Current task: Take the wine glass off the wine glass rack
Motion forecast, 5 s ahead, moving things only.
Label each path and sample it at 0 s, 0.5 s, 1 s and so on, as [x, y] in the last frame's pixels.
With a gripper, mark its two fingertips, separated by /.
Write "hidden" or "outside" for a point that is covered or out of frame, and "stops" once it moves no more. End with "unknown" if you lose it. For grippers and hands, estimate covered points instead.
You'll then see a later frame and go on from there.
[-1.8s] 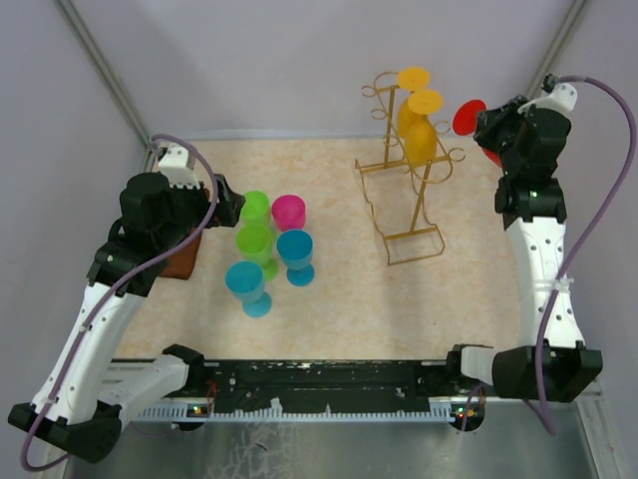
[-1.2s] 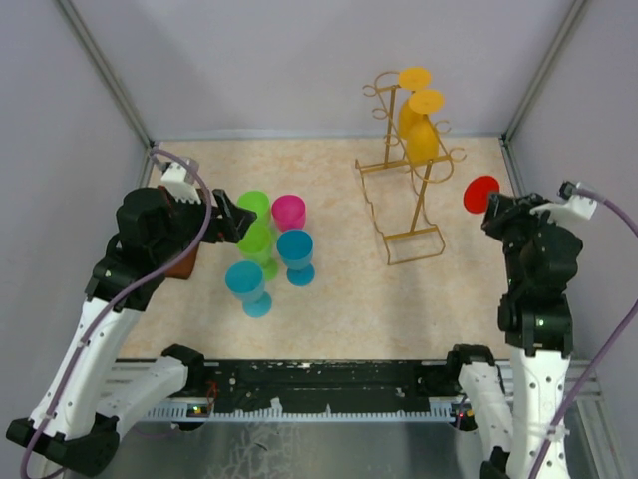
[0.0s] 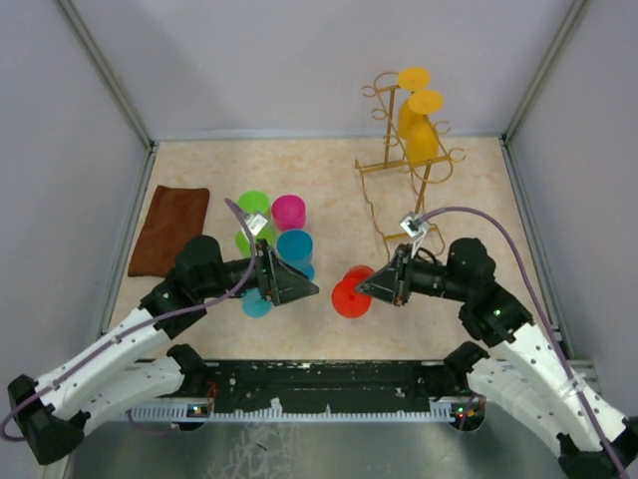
red wine glass: [354, 291] [343, 280] [344, 279] [347, 272] [350, 266] [348, 268] [341, 277] [335, 286] [333, 293] [331, 302] [330, 304]
robot's left gripper: [307, 276]/[316, 286] [319, 281]/[324, 289] [329, 287]/[329, 287] [331, 286]/[331, 286] [328, 279]/[332, 288] [311, 265]/[323, 279] [295, 239]/[316, 252] [313, 250]/[322, 260] [315, 266]/[315, 276] [312, 289]/[312, 289] [315, 286]/[314, 287]
robot's right gripper: [356, 285]/[357, 285] [344, 279]/[344, 279] [346, 281]/[347, 280] [346, 299]/[352, 288] [346, 298]/[347, 297] [352, 313]/[352, 312] [353, 335]/[352, 333] stops

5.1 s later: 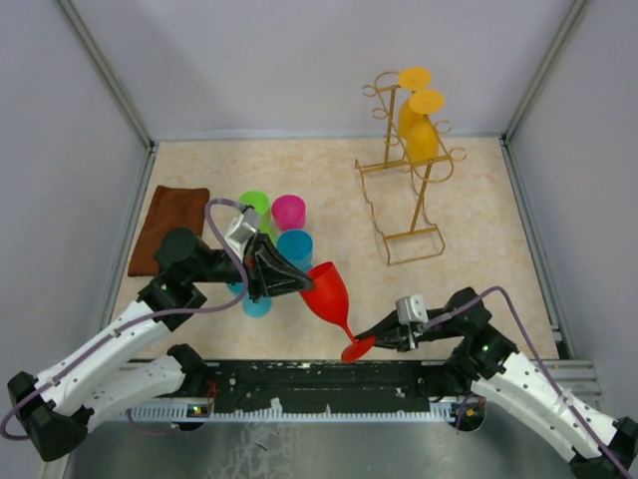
red wine glass: [330, 303] [322, 290] [316, 295] [309, 291] [302, 287] [297, 285] [293, 284] stops
robot's left gripper: [315, 287]/[315, 287] [308, 282]/[308, 282] [304, 274]/[304, 274] [301, 271]/[301, 271] [299, 276]/[299, 276] [305, 283]/[305, 283] [304, 279]/[304, 279] [300, 276]/[306, 279] [282, 264]/[307, 276] [281, 256]/[309, 257] [280, 235]/[307, 229]
robot's right gripper: [354, 339]/[353, 337] [352, 328]/[356, 301] [355, 332]/[360, 299] [355, 329]/[361, 295] [354, 324]/[361, 289] [355, 317]/[365, 283] [355, 311]/[368, 278] [356, 310]/[369, 277] [358, 306]/[373, 273] [364, 295]/[383, 265] [373, 280]/[396, 252]

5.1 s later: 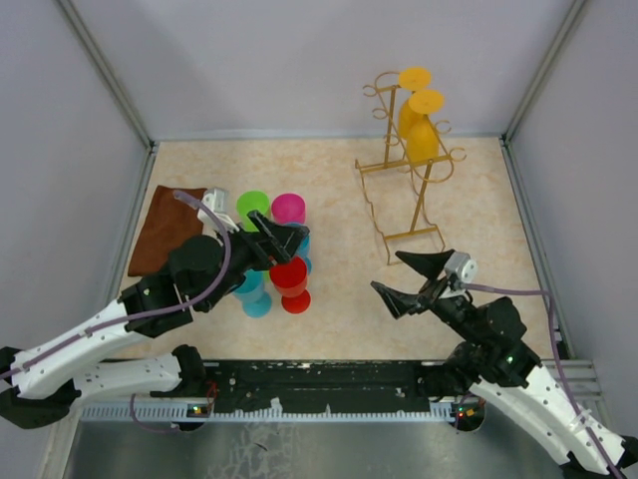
yellow wine glass: [423, 129] [423, 129] [423, 129] [423, 129] [423, 129] [423, 129] [422, 129] [422, 130] [425, 128] [430, 118] [430, 107]
robot's left gripper: [278, 233]/[305, 227] [276, 222]/[304, 217] [276, 214]/[307, 209] [271, 207]/[303, 202] [256, 208]/[292, 205] [258, 219]/[294, 221] [263, 224]/[298, 227] [267, 228]/[301, 233] [267, 230]/[301, 235] [269, 231]/[302, 237] [266, 228]/[297, 232]
robot's right gripper: [373, 279]/[396, 252] [373, 277]/[397, 249] [397, 236]/[436, 215] [436, 154]/[486, 150] [454, 102]/[496, 108] [436, 82]/[460, 90] [428, 95]/[445, 103] [435, 101]/[442, 104] [436, 98]/[439, 100] [438, 97]/[439, 97] [450, 85]/[451, 86]

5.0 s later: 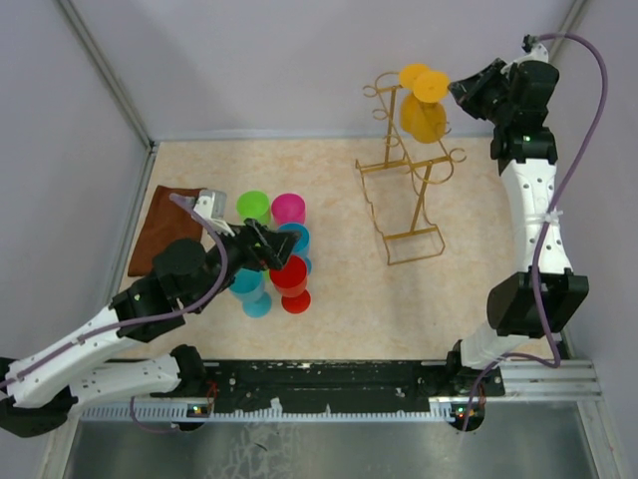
yellow wine glass: [430, 107] [426, 118] [428, 125] [437, 124] [445, 122] [453, 118] [462, 117] [471, 121] [478, 125] [484, 125] [489, 126]
yellow wine glass: [414, 101] [413, 103] [413, 104] [414, 106] [419, 107] [427, 107] [437, 108] [448, 112] [456, 115] [459, 115] [463, 116]
gold wire wine glass rack: [407, 170] [407, 170] [407, 170] [408, 170] [411, 169] [416, 168] [421, 167] [427, 169] [431, 171] stops
robot's left gripper: [267, 226]/[297, 230] [270, 224]/[301, 225] [265, 223]/[295, 223] [264, 222]/[293, 223] [262, 222]/[291, 223] [263, 222]/[292, 223] [260, 222]/[288, 222] stops
robot's right gripper: [451, 85]/[452, 86] [454, 85]/[454, 85] [440, 84]/[454, 95] [432, 100]/[438, 104] [439, 97]/[441, 99] [443, 95]/[444, 95] [448, 90]/[449, 90] [457, 100]/[458, 101] [466, 101]/[467, 102] [471, 105]/[472, 106] [478, 105]/[479, 106]

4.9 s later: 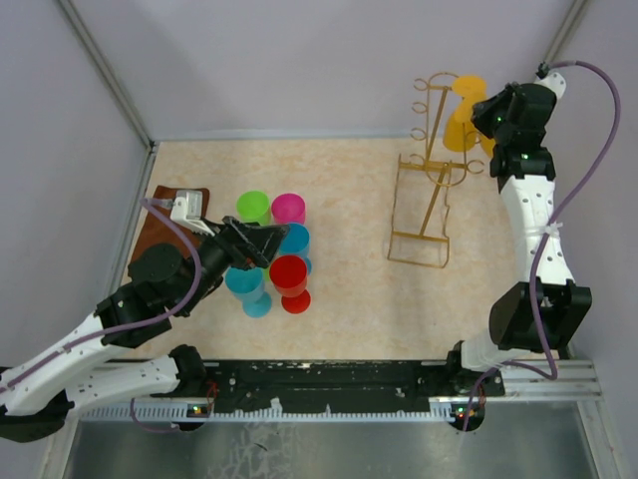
yellow wine glass: [489, 126] [493, 129] [497, 133] [499, 137] [500, 140] [500, 139] [502, 138] [509, 138] [516, 139] [514, 152] [493, 185]
yellow wine glass: [463, 116] [472, 117] [482, 119] [486, 119] [489, 120] [491, 120] stops
gold wire wine glass rack: [434, 171] [438, 171] [444, 172] stops
robot's left gripper: [258, 223]/[285, 224] [258, 223]/[286, 225] [258, 224]/[285, 225] [257, 224]/[285, 226] [257, 224]/[285, 226] [257, 224]/[285, 226] [257, 224]/[284, 226] [260, 225]/[287, 227] [262, 226]/[290, 228] [260, 226]/[286, 228] [261, 236]/[285, 244]
robot's right gripper: [477, 105]/[478, 106] [484, 106]/[485, 107] [497, 107]/[498, 109] [505, 113]/[505, 115] [515, 112]/[516, 114] [513, 113]/[513, 114] [520, 112]/[520, 113] [524, 111]/[524, 111] [526, 112]/[526, 113] [541, 115]/[542, 116] [515, 159]/[516, 160]

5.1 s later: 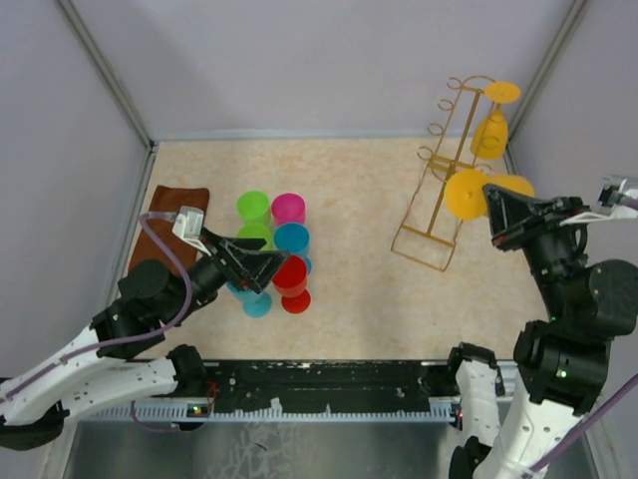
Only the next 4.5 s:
yellow wine glass: [487, 195] [419, 247] [393, 275] [372, 292] [364, 288] [361, 272] [357, 261] [362, 254] [362, 260] [362, 269]
robot's left gripper: [266, 240]/[288, 251] [300, 251]/[314, 272] [347, 268]/[356, 288] [371, 283]/[371, 285] [366, 283]/[366, 283] [361, 270]/[361, 270] [360, 266]/[360, 266] [352, 249]/[366, 271] [322, 207]/[339, 220] [345, 230]/[351, 247]
robot's right gripper: [491, 181]/[492, 181] [424, 236]/[425, 236] [403, 258]/[404, 258] [374, 281]/[374, 281] [371, 285]/[373, 277] [369, 302]/[370, 294] [357, 293]/[357, 293] [362, 295]/[362, 294] [367, 315]/[366, 314] [370, 326]/[370, 325]

